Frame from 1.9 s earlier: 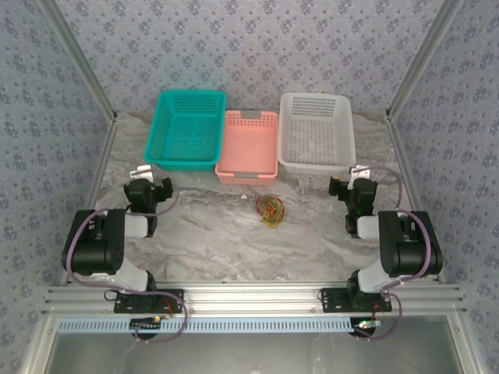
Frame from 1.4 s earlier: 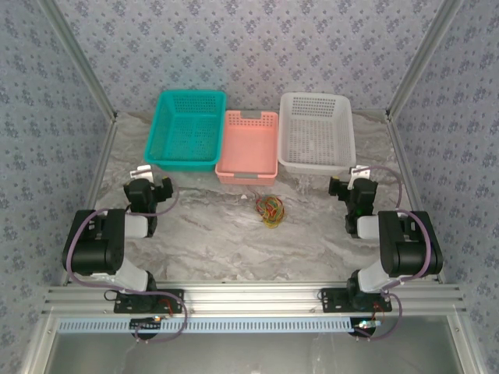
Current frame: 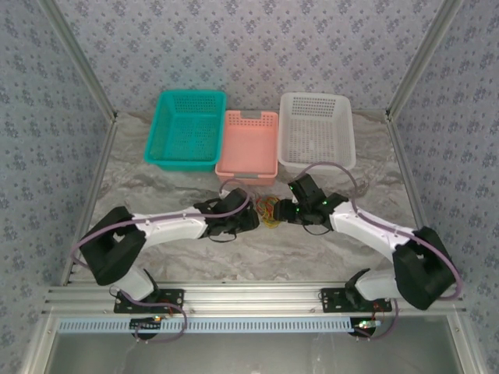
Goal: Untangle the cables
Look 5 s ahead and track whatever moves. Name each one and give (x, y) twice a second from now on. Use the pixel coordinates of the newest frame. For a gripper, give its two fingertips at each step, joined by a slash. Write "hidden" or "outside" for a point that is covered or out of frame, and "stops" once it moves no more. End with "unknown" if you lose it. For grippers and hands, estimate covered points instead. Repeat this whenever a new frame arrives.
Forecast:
red cable: (267, 207) (267, 207) (261, 220) (236, 208) (214, 211) (220, 217) (232, 217) (238, 214) (242, 205) (249, 202) (261, 205)
green cable: (271, 211) (271, 211) (267, 221) (270, 206) (274, 207) (257, 220) (256, 221) (256, 221) (251, 219) (242, 218) (244, 219)
red cable: (271, 210) (271, 210) (264, 221) (270, 203) (276, 202) (257, 221) (254, 222) (254, 222) (251, 220) (243, 219) (244, 220)
green cable: (271, 210) (271, 210) (265, 221) (265, 205) (270, 207) (255, 219) (251, 219) (243, 217) (227, 212) (221, 211) (224, 222)
yellow cable: (271, 213) (270, 213) (265, 224) (262, 207) (261, 207) (256, 221) (256, 221) (253, 221) (251, 220) (242, 219) (244, 218)
robot's left gripper: (243, 223)/(254, 220) (248, 211)/(263, 205) (252, 213)/(261, 209) (222, 195)/(223, 194) (197, 198)/(197, 198) (209, 202)/(209, 201) (223, 202)/(223, 201) (231, 201)/(231, 201) (206, 195)/(206, 194) (202, 194)/(203, 193) (199, 207)/(207, 202)
robot's right gripper: (277, 213)/(290, 215) (272, 210)/(274, 211) (271, 219)/(271, 219) (283, 205)/(284, 205) (292, 204)/(292, 204) (283, 214)/(295, 214) (257, 206)/(271, 206) (244, 211)/(245, 211) (275, 204)/(275, 204) (293, 202)/(293, 202) (290, 199)/(291, 199)

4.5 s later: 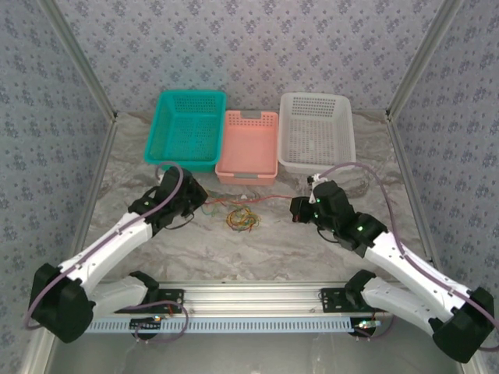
red cable: (249, 202) (261, 205) (270, 206) (285, 176) (288, 157) (280, 158) (272, 159) (268, 158) (265, 160) (267, 158) (287, 157)
green cable: (221, 211) (224, 222) (226, 233) (226, 237) (225, 236) (222, 234) stops
robot's left gripper: (202, 194)/(203, 194) (199, 207)/(208, 202) (227, 224)/(240, 222) (222, 228)/(222, 228) (215, 216)/(224, 214) (234, 195)/(243, 191) (246, 195)/(250, 180) (247, 185)/(243, 168) (243, 177)/(239, 164) (243, 173)/(243, 173) (244, 204)/(244, 204)
robot's right gripper: (293, 202)/(293, 202) (290, 199)/(291, 199) (297, 199)/(297, 199) (312, 180)/(312, 180) (333, 147)/(334, 147) (312, 159)/(312, 159) (303, 165)/(303, 165) (297, 166)/(297, 167) (294, 170)/(294, 171) (306, 164)/(306, 164) (333, 130)/(334, 130)

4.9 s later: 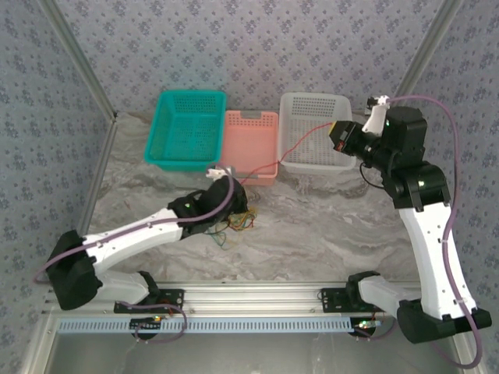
red cable: (285, 155) (295, 163) (275, 156) (236, 138) (197, 121) (184, 118) (188, 126) (190, 131) stops
green cable: (241, 217) hidden hidden hidden (241, 217) (241, 217) (241, 217) (241, 217) (241, 217) (263, 207) (279, 200)
red cable: (242, 219) hidden hidden hidden (242, 219) (242, 219) (242, 219) (242, 219) (242, 220) (250, 215) (257, 211)
green cable: (220, 233) hidden hidden hidden (220, 233) (220, 233) (220, 233) (220, 233) (220, 233) (212, 222) (207, 214)
yellow cable: (240, 217) (240, 217) (240, 217) (240, 217) (240, 217) (240, 217) (240, 217) (240, 217) (240, 217) (238, 209) (236, 203)
robot's left gripper: (242, 195)/(242, 195) (244, 211)/(244, 211) (220, 195)/(220, 195) (181, 158)/(181, 158) (160, 135)/(160, 135) (168, 144)/(168, 144) (177, 156)/(183, 130) (206, 196)/(217, 188) (219, 225)/(230, 221) (218, 218)/(218, 218) (198, 211)/(198, 211)
robot's right gripper: (333, 127)/(333, 127) (342, 140)/(343, 140) (330, 138)/(340, 136) (320, 144)/(340, 143) (311, 165)/(327, 165) (281, 143)/(295, 143) (266, 146)/(281, 145) (265, 211)/(277, 212) (250, 217)/(260, 217) (259, 215)/(260, 215) (302, 199)/(303, 199)

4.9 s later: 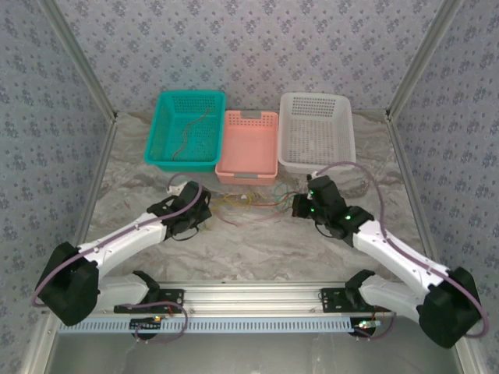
green cable: (281, 198) (273, 207) (265, 215) (260, 219) (257, 220) (254, 221) (252, 207) (248, 190) (251, 192) (257, 203) (261, 207)
red cable: (257, 210) (258, 212) (256, 217) (253, 222) (249, 224) (246, 225) (247, 221) (246, 214) (247, 212) (248, 213) (253, 215)
green cable: (205, 213) (214, 215) (221, 216) (223, 217) (222, 216) (220, 216) (220, 216) (220, 215) (222, 215) (224, 215) (227, 215)
yellow cable: (235, 203) (239, 206) (242, 212) (243, 216) (243, 217) (242, 218) (242, 218) (239, 215) (241, 216) (246, 218) (246, 218)
robot's left gripper: (200, 211)/(200, 211) (208, 211)/(210, 210) (226, 205)/(239, 200) (253, 203)/(260, 201) (247, 198)/(259, 197) (247, 210)/(255, 211) (247, 203)/(247, 203) (228, 170)/(228, 170) (233, 174)/(233, 174) (246, 184)/(246, 184) (251, 186)/(251, 186)
robot's right gripper: (295, 201)/(296, 201) (285, 213)/(286, 213) (278, 214)/(279, 214) (271, 219)/(272, 219) (269, 219)/(270, 219) (266, 220)/(266, 220) (266, 220)/(266, 219) (261, 220)/(261, 220) (270, 205)/(281, 203) (268, 180)/(277, 188) (265, 185)/(267, 198)

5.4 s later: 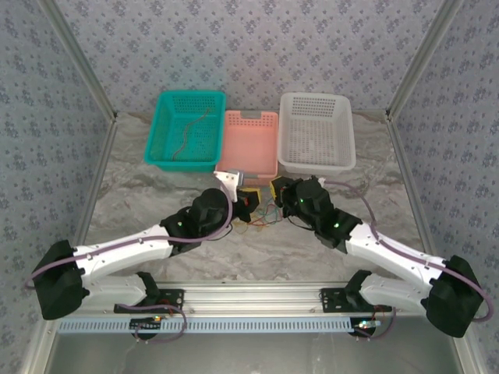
green cable: (268, 210) (278, 198) (288, 203) (291, 203) (301, 201) (330, 199) (331, 194) (309, 186) (289, 187) (278, 191) (274, 193)
red cable: (260, 216) (272, 211) (276, 214) (283, 214) (274, 212) (233, 203) (215, 200) (229, 201) (230, 208) stops
green cable: (230, 216) (232, 216) (235, 216) (236, 215) (237, 215) (240, 217) stops
yellow cable: (248, 218) (250, 217) (253, 219) (254, 219) (255, 220) (260, 224) stops
robot's left gripper: (259, 192)/(259, 192) (248, 198)/(266, 201) (248, 223)/(264, 229) (260, 212)/(277, 229) (277, 213)/(278, 214) (219, 209)/(219, 209) (202, 205)/(202, 205) (209, 208)/(229, 208) (235, 192)/(250, 195) (264, 193)/(273, 200) (269, 182)/(275, 191)
robot's right gripper: (272, 181)/(272, 184) (284, 175)/(284, 176) (289, 180)/(289, 181) (292, 180)/(292, 180) (300, 177)/(300, 178) (348, 172)/(348, 173) (331, 165)/(332, 165) (300, 158)/(301, 159) (275, 161)/(275, 162) (261, 165)/(261, 165) (255, 168)/(255, 168)

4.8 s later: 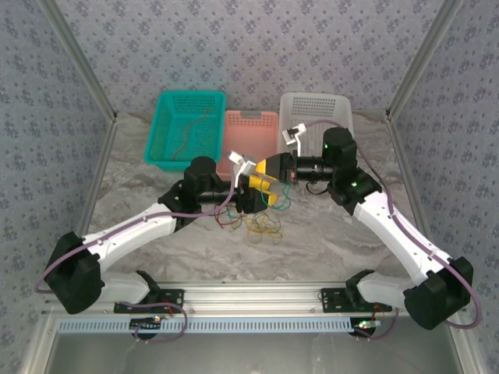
green cable: (275, 194) (273, 191) (257, 181) (253, 192) (242, 203) (248, 169) (251, 149) (251, 150) (253, 153) stops
robot's left gripper: (269, 186)/(276, 196) (270, 182)/(270, 182) (209, 153)/(209, 153) (181, 131)/(181, 131) (179, 129)/(179, 129) (219, 104)/(219, 104) (237, 115)/(241, 112) (226, 119)/(245, 113) (208, 160)/(227, 154) (219, 205)/(233, 202) (220, 216)/(235, 214)
robot's right gripper: (256, 168)/(256, 169) (257, 167)/(257, 167) (297, 175)/(298, 176) (292, 214)/(292, 214) (277, 226)/(278, 226) (276, 186)/(276, 186) (269, 167)/(270, 167) (262, 166)/(267, 167) (266, 150)/(281, 151) (276, 188)/(286, 187) (270, 222)/(283, 221)

